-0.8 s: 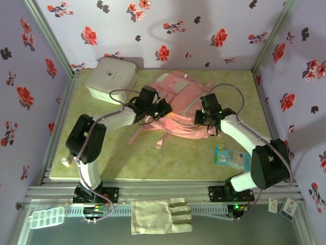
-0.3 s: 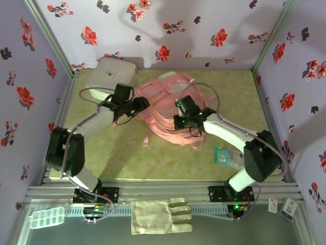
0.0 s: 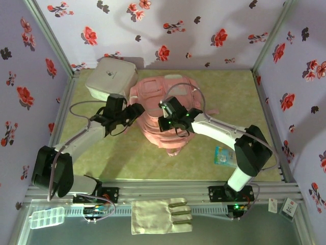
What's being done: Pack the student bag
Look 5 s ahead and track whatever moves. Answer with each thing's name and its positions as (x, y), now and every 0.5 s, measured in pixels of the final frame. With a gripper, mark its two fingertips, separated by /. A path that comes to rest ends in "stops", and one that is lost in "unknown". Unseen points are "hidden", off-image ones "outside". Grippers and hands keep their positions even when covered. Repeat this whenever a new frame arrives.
pink backpack: (166, 111) (166, 111) (166, 111) (167, 111) (176, 108) (175, 108) (175, 108) stops
robot's left gripper: (138, 116)/(144, 110) (147, 114)/(149, 111) (147, 114)/(147, 114) (148, 114)/(148, 113) (149, 105)/(153, 103) (146, 112)/(151, 106) (152, 111)/(153, 110) (153, 109)/(154, 108) (153, 107)/(155, 106) (119, 97)/(133, 89) (78, 123)/(97, 115)
robot's right gripper: (161, 123)/(161, 123) (158, 124)/(159, 124) (177, 121)/(178, 121) (186, 119)/(187, 119) (185, 125)/(185, 125) (173, 125)/(173, 125) (176, 125)/(176, 125) (189, 117)/(189, 117) (195, 111)/(201, 112) (214, 97)/(234, 101) (233, 116)/(251, 124)

